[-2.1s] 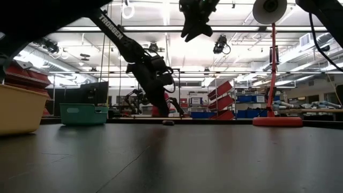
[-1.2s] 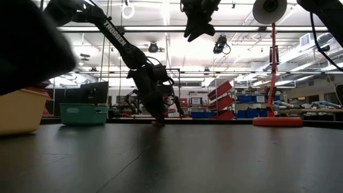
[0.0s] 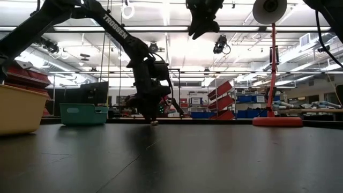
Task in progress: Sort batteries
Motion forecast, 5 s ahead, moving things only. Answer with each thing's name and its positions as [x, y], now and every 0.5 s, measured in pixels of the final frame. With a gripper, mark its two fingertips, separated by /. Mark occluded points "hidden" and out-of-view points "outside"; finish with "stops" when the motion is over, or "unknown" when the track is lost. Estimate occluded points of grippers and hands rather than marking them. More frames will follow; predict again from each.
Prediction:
small dark battery: [154, 123] [152, 123] [147, 123] hidden hidden hidden hidden hidden hidden hidden hidden
robot's left gripper: [148, 123]/[153, 122] [147, 128]/[152, 127] [143, 127]/[144, 127] [139, 106]/[140, 106] [87, 61]/[87, 58] [23, 54]/[24, 50] outside/[6, 69] [81, 20]/[81, 10] [74, 17]/[74, 15] [74, 14]/[74, 12] [79, 17]/[79, 14]
robot's right gripper: [189, 35]/[193, 39] [189, 34]/[192, 38] [188, 34]/[192, 38] [185, 32]/[189, 36] [179, 33]/[183, 37] [163, 36]/[167, 41] [165, 38]/[168, 43] [178, 1]/[180, 6] [227, 4]/[227, 8] [256, 11]/[255, 14] [255, 19]/[254, 22]

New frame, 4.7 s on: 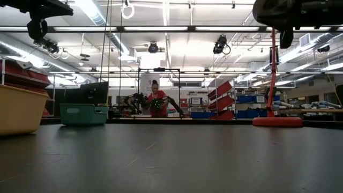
robot's left gripper: [74, 14]/[74, 12] [86, 23]/[86, 20] [89, 68]/[89, 66] [91, 55]/[91, 52] [90, 51]/[90, 49] stops
robot's right gripper: [256, 17]/[255, 20] [255, 19]/[254, 22] [255, 19]/[255, 22] [262, 35]/[261, 38] [261, 53]/[261, 55] [268, 44]/[267, 47] stops

